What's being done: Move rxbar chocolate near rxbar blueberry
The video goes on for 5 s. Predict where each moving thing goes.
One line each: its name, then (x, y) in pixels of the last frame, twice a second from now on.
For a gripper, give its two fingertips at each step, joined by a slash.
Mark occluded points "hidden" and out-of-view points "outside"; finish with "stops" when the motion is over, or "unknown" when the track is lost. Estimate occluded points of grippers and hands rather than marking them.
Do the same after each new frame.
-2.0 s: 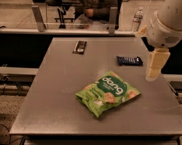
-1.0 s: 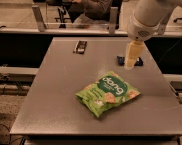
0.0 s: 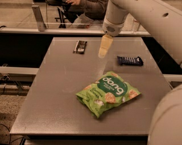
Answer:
robot gripper: (101, 57)/(111, 31) (91, 55)/(107, 31) (84, 52)/(105, 31) (78, 50)/(104, 32) (76, 50)/(103, 33) (73, 49)/(101, 34) (69, 47)/(97, 36) (67, 44)/(97, 38) (67, 43)/(98, 42) (69, 45)/(96, 44) (71, 47)/(95, 46)

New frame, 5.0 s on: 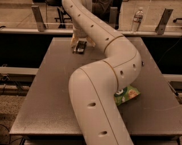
black chocolate rxbar: (80, 47) (84, 47) (84, 46) (83, 43) (82, 40) (86, 42) (92, 44) (101, 43) (110, 42) (113, 44) (116, 46)
robot gripper: (71, 47)/(95, 46) (78, 46)/(92, 45) (79, 44)/(90, 43) (78, 41)/(89, 40) (78, 39)/(88, 37) (81, 41)/(92, 39) (87, 42)/(99, 40) (96, 41)/(108, 40) (105, 40)/(118, 40) (108, 42)/(121, 43) (111, 44)/(124, 45)

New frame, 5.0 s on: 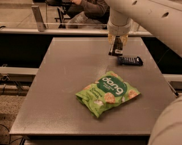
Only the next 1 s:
black chocolate rxbar: (116, 46) (117, 49) (116, 51)
robot gripper: (111, 44)/(124, 45) (112, 47)/(126, 48) (111, 48)/(124, 50)

